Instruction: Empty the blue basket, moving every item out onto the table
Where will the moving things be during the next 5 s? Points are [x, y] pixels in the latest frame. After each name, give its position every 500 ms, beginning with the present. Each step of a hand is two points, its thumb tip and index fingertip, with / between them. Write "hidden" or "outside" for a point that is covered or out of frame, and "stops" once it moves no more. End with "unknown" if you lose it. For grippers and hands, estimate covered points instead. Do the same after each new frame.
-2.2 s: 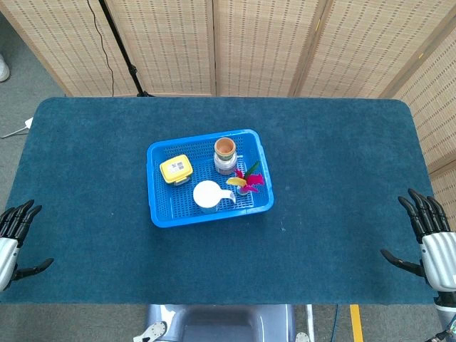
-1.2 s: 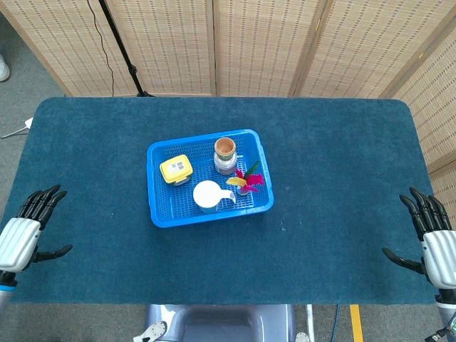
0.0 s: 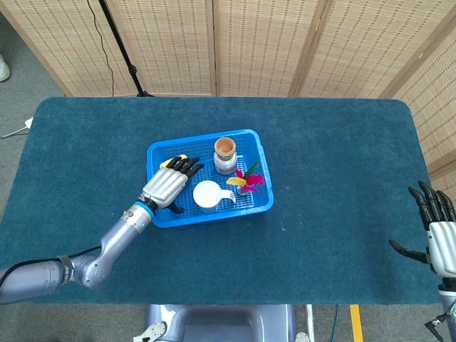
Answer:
light blue cup with handle: [209, 197] [210, 197] [207, 192] [173, 173] [98, 146] [120, 146] [111, 153] [120, 140] [125, 132] stops
left robot hand: [184, 212]/[204, 165] [197, 214]/[218, 175] [200, 206]/[215, 175] [168, 188]/[179, 156] [98, 162]/[98, 130] [108, 172]/[99, 125] [131, 174]/[130, 120] [180, 176]/[191, 125] [205, 166]/[220, 121] [221, 160]/[234, 127] [219, 156]/[229, 136]
right robot hand: [389, 240]/[408, 187] [388, 242]/[407, 188] [388, 243]/[407, 189] [385, 244]/[402, 191] [378, 247]/[393, 194] [376, 248]/[388, 194] [377, 247]/[390, 194] [384, 242]/[401, 189] [395, 236]/[417, 184] [400, 234]/[424, 182] [401, 235]/[425, 183]

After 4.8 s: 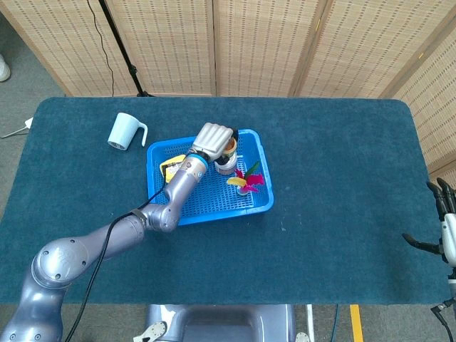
small patterned clay pot: [227, 147] [207, 138] [121, 157] hidden [94, 172] [94, 172] [94, 172] [94, 172] [94, 172] [94, 172] hidden
green container with yellow lid: [177, 170] [177, 170] [177, 170] [177, 170] [177, 170] [177, 170] [177, 170] [181, 175] [182, 171] [163, 163] [104, 178]
left robot hand: [227, 159]/[237, 139] [209, 152]/[217, 131] [126, 169]/[129, 143] [113, 183]/[113, 143] [149, 192]/[154, 143] [171, 194]/[179, 147] [178, 197]/[186, 153] [182, 194]/[191, 158] [184, 187]/[191, 152] [166, 181]/[170, 142] [110, 196]/[109, 156]
right robot hand: [403, 234]/[427, 182] [400, 237]/[423, 185] [392, 240]/[411, 187] [388, 242]/[405, 188] [389, 242]/[406, 188] [390, 241]/[408, 188] [390, 241]/[408, 188] [390, 241]/[408, 188] [389, 242]/[405, 189] [386, 244]/[401, 191] [380, 247]/[393, 193]

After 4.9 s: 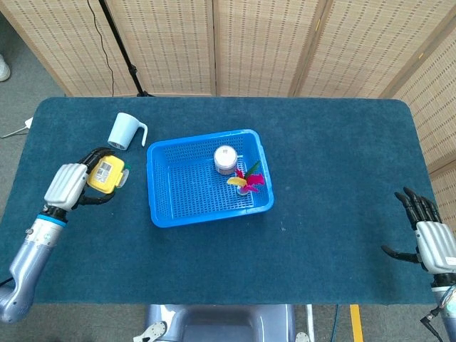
green container with yellow lid: [108, 175] [88, 190] [70, 199] stops
colorful feather shuttlecock: [245, 182] [245, 182] [245, 182] [245, 182] [245, 182] [238, 182] [236, 179] [244, 173] [261, 151] [307, 134] [309, 143]
left robot hand: [114, 192]/[114, 152] [95, 208]/[92, 167] [83, 216]/[72, 162] [59, 222]/[42, 167] [46, 224]/[24, 167] [42, 222]/[19, 166] [43, 222]/[20, 165] [47, 224]/[26, 167] [50, 227]/[33, 170] [54, 229]/[38, 172] [55, 230]/[40, 173]
right robot hand: [381, 247]/[395, 192] [376, 245]/[387, 191] [369, 234]/[380, 179] [317, 205]/[315, 148] [269, 188]/[258, 135] [242, 196]/[226, 150] [237, 193]/[228, 168] [238, 174]/[242, 166] [253, 146]/[263, 145] [300, 128]/[308, 127] [313, 153]/[313, 100]

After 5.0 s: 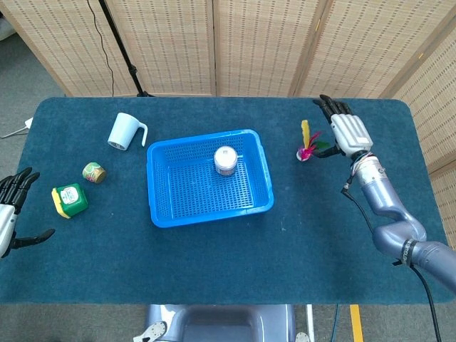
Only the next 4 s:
white lidded jar: [225, 160] [225, 160] [225, 160] [225, 160] [226, 160] [228, 168] [227, 157] [264, 145] [316, 170]
left robot hand: [55, 230]/[40, 173] [52, 230]/[36, 173] [49, 228]/[33, 171] [49, 227]/[33, 170] [50, 227]/[34, 170] [51, 227]/[36, 170] [55, 228]/[42, 171] [60, 231]/[50, 175] [63, 235]/[54, 179]
right robot hand: [313, 153]/[313, 100] [262, 164]/[252, 112] [234, 176]/[219, 133] [221, 182]/[207, 146] [224, 182]/[211, 150] [226, 183]/[217, 157] [224, 171]/[216, 144] [260, 160]/[254, 130] [311, 184]/[307, 156]

